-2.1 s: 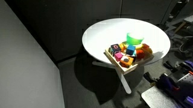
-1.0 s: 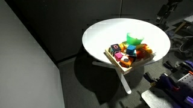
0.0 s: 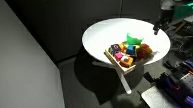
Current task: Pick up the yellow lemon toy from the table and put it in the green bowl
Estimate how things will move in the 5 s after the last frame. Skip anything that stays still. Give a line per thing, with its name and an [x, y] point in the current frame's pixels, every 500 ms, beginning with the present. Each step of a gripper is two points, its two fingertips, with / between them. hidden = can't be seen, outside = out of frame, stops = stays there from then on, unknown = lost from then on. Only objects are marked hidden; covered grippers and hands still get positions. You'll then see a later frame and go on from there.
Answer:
gripper: [164, 30]/[156, 34] [163, 33]/[156, 38] [160, 36]/[154, 41] [160, 36]/[154, 41] [160, 40]/[154, 45] [158, 44]/[152, 48] [155, 44]/[149, 48] [154, 44]/[148, 49] [154, 44]/[149, 49] [155, 45]/[149, 50] [154, 46]/[149, 51]

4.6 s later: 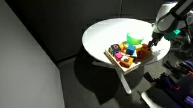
yellow lemon toy: [149, 51] [149, 51] [150, 51] [151, 50] [152, 48] [153, 45] [152, 40] [149, 36] [144, 34] [138, 35] [134, 38]
gripper: [155, 46]/[149, 50] [154, 47]/[149, 51] [154, 49]/[149, 52] [153, 49]/[149, 52] [155, 47]/[152, 50] [157, 42]/[153, 46] [155, 38]/[152, 41] [153, 34]/[149, 37] [147, 32]/[143, 35] [142, 33]/[138, 36] [138, 34]/[133, 38]

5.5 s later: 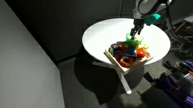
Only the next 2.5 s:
gripper: [138, 34]/[133, 39] [139, 33]/[133, 38] [142, 33]/[137, 37] [151, 33]/[144, 37] [158, 32]/[150, 36] [160, 29]/[151, 33]

